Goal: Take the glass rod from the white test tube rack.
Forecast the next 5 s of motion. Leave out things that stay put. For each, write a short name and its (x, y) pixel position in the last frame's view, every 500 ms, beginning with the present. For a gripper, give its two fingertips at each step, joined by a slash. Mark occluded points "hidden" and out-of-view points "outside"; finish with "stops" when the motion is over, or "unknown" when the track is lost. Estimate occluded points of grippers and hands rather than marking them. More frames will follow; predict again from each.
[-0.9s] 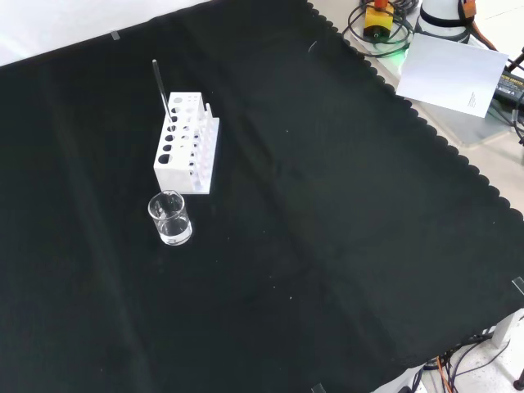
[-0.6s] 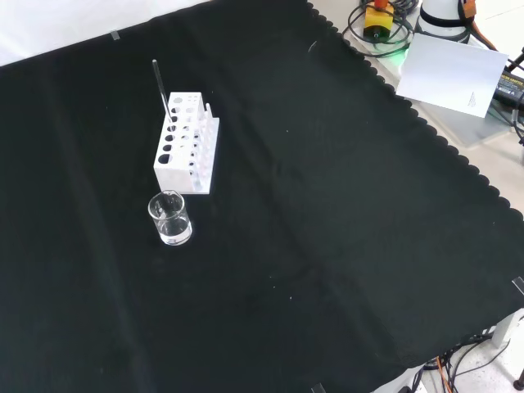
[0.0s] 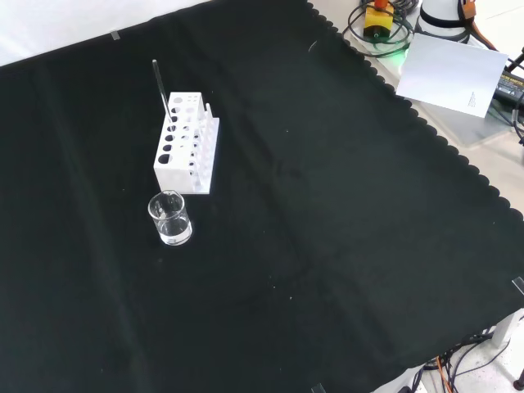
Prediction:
robot gripper: outside outside outside outside outside outside outside (120, 7)/(172, 14) (128, 21)/(171, 27) (137, 38)/(176, 42) (138, 52)/(175, 54)

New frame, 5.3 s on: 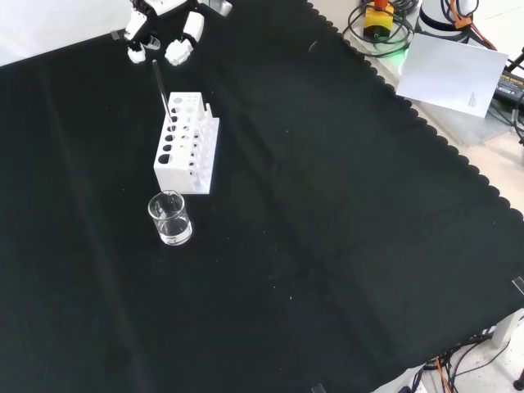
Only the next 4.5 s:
glass rod: (166, 106) (166, 106) (166, 106) (166, 106) (166, 106) (166, 106) (166, 104) (162, 94) (158, 82) (154, 72)
robot gripper: (138, 60)/(174, 61) (139, 63)/(174, 65) (136, 69)/(170, 71) (137, 76)/(167, 77) (142, 80)/(166, 80) (145, 81)/(166, 81) (151, 77)/(165, 79) (153, 62)/(165, 65) (153, 44)/(166, 48) (154, 29)/(167, 34)

